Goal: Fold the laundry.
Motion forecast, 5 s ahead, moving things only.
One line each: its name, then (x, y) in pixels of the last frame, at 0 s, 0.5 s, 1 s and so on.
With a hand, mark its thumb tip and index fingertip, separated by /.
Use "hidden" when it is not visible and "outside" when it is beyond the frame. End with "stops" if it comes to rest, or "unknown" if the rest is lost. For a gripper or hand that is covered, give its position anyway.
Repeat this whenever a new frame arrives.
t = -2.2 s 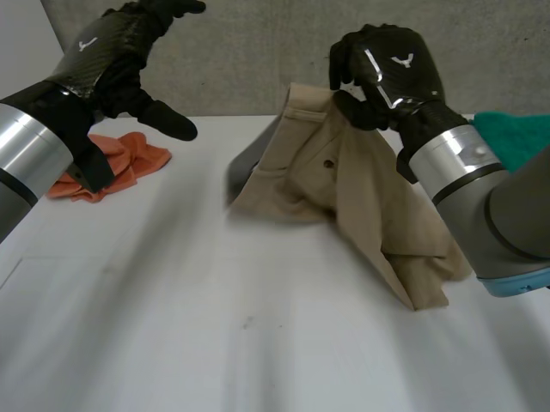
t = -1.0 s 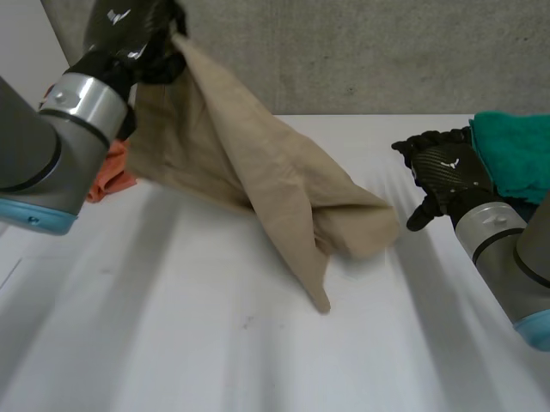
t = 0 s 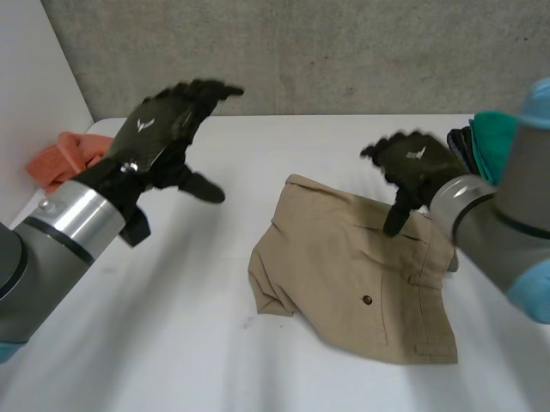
khaki shorts: (357, 275) (347, 244) (290, 111) (253, 138) (259, 212) (254, 193) (265, 216) (254, 106) (256, 179) (266, 193) (268, 193)
left robot hand: (222, 197)/(242, 91) (248, 231)/(268, 148) (209, 105)/(225, 71) (194, 157)/(212, 113) (196, 263)/(216, 206) (184, 201)/(194, 166) (179, 150)/(185, 129) (162, 62)/(170, 51) (196, 211)/(205, 194) (180, 241)/(193, 209) (196, 233)/(201, 221)
right robot hand: (388, 233)/(362, 154) (349, 180)/(332, 145) (361, 66)/(351, 57) (354, 137)/(341, 122) (338, 237)/(324, 217) (347, 190)/(332, 170) (346, 129)/(331, 107) (356, 49)/(345, 36) (326, 189)/(313, 168) (349, 226)/(335, 206) (352, 232)/(337, 211)

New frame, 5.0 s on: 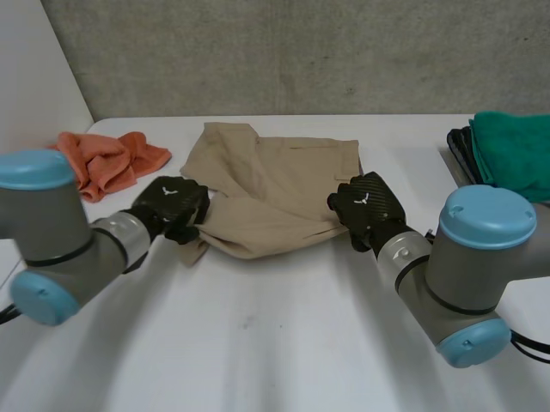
khaki shorts: (268, 193) (285, 254) (295, 276) (297, 275) (303, 275) (306, 282) (300, 295) (293, 297) (306, 310) (299, 265) (299, 243)
left robot hand: (196, 233)/(201, 221) (184, 284)/(195, 270) (190, 345)/(216, 305) (197, 365)/(221, 322) (194, 334)/(207, 310) (189, 347)/(201, 328) (186, 334)/(199, 318) (183, 296)/(192, 284) (184, 381)/(200, 362) (188, 244)/(199, 228) (194, 207)/(210, 149)
right robot hand: (352, 232)/(337, 211) (371, 290)/(348, 274) (371, 298)/(347, 278) (371, 281)/(349, 258) (414, 308)/(377, 262) (440, 340)/(404, 301) (429, 334)/(399, 311) (430, 365)/(376, 299) (448, 374)/(412, 345) (391, 231)/(373, 210) (390, 239)/(365, 183)

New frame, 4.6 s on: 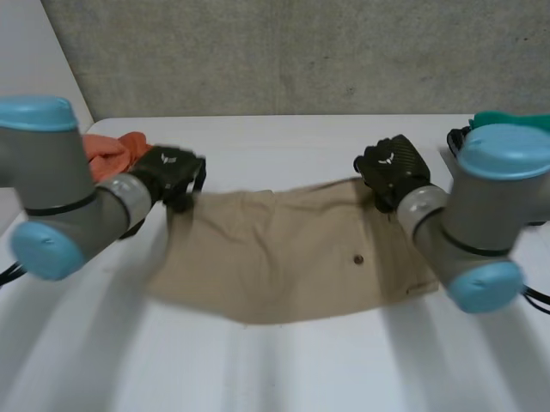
khaki shorts: (297, 253) (300, 241) (309, 239) (305, 248) (305, 261) (302, 266) (302, 264) (302, 258) (359, 164) (455, 101) (510, 138)
left robot hand: (189, 204)/(198, 189) (196, 207)/(213, 139) (206, 227)/(228, 142) (213, 222)/(235, 133) (256, 231)/(286, 145) (257, 302)/(275, 233) (285, 306)/(360, 211) (297, 284)/(380, 178) (291, 225)/(361, 106) (297, 193)/(359, 69) (316, 214)/(379, 91)
right robot hand: (376, 196)/(361, 173) (394, 249)/(367, 186) (392, 252)/(379, 240) (285, 229)/(268, 226) (342, 228)/(324, 146) (345, 285)/(326, 216) (329, 293)/(305, 242) (318, 277)/(297, 227) (376, 160)/(369, 121) (476, 102)/(472, 68) (531, 167)/(521, 139)

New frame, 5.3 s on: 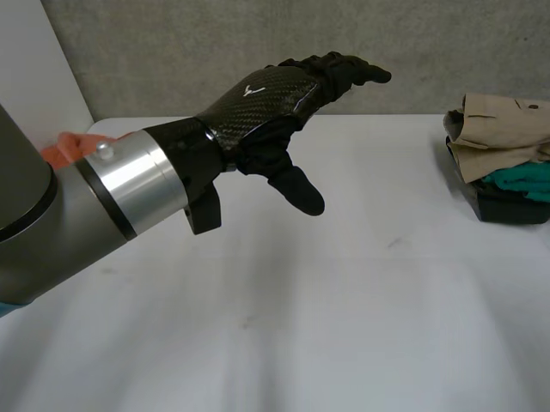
orange towel: (96, 165) (96, 165) (96, 165) (96, 163) (129, 107) (275, 235) (276, 227) (281, 206) (304, 190) (282, 187) (254, 120)
left robot hand: (320, 211)/(389, 77) (193, 72)/(201, 19) (100, 177)/(108, 116) (105, 179)/(112, 150) (153, 38)/(148, 15) (325, 274)/(363, 187) (166, 225)/(187, 139) (162, 245)/(176, 167) (174, 251)/(176, 203) (104, 167)/(99, 146) outside
right robot hand: outside outside (385, 250)/(356, 179) (395, 244)/(368, 173) (418, 216)/(400, 141) (433, 226)/(422, 152) (376, 266)/(349, 198) (339, 165)/(318, 125) (335, 71)/(321, 41) (409, 98)/(395, 72) outside

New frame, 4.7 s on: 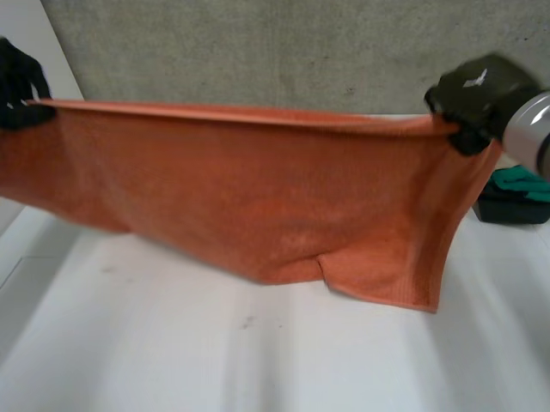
orange towel: (258, 189) (251, 74) (255, 99) (262, 159) (269, 218) (274, 232) (275, 233) (275, 233) (275, 232) (365, 243) (288, 243)
left robot hand: (52, 112)/(46, 97) outside outside outside (162, 185)/(172, 170) (152, 194)/(179, 142) (138, 202)/(165, 138) (124, 209)/(145, 141) (147, 217)/(168, 142) (129, 212)/(145, 131) (138, 222)/(157, 141)
right robot hand: (454, 139)/(438, 118) outside outside outside (420, 202)/(413, 180) (414, 207)/(404, 148) (426, 228)/(412, 159) (442, 253)/(425, 183) (454, 250)/(444, 228) (540, 204)/(528, 182) (206, 218)/(189, 243)

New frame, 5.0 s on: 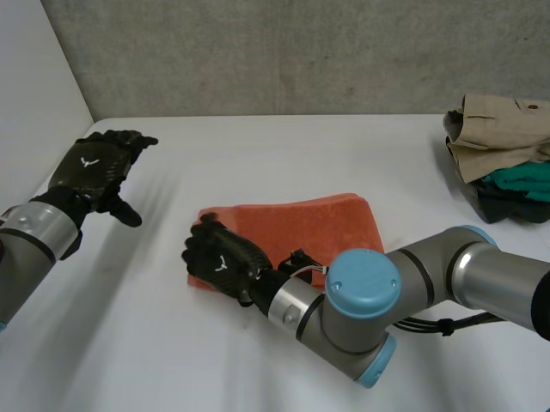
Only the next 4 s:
orange towel: (288, 243) (279, 246) (270, 250) (260, 253) (259, 253) (259, 253) (256, 244) (279, 167) (524, 90)
left robot hand: (138, 222)/(157, 141) (172, 235)/(192, 156) (206, 247)/(227, 171) (240, 260)/(261, 185) (203, 223)/(235, 143) (259, 260)/(339, 172) (254, 251)/(325, 162) (236, 179)/(296, 75) (261, 160)/(309, 39)
right robot hand: (206, 218)/(189, 243) (235, 232)/(217, 225) (264, 245)/(246, 207) (293, 259)/(274, 190) (313, 246)/(278, 173) (273, 288)/(253, 242) (270, 262)/(253, 218) (288, 142)/(280, 96) (543, 73)/(546, 34)

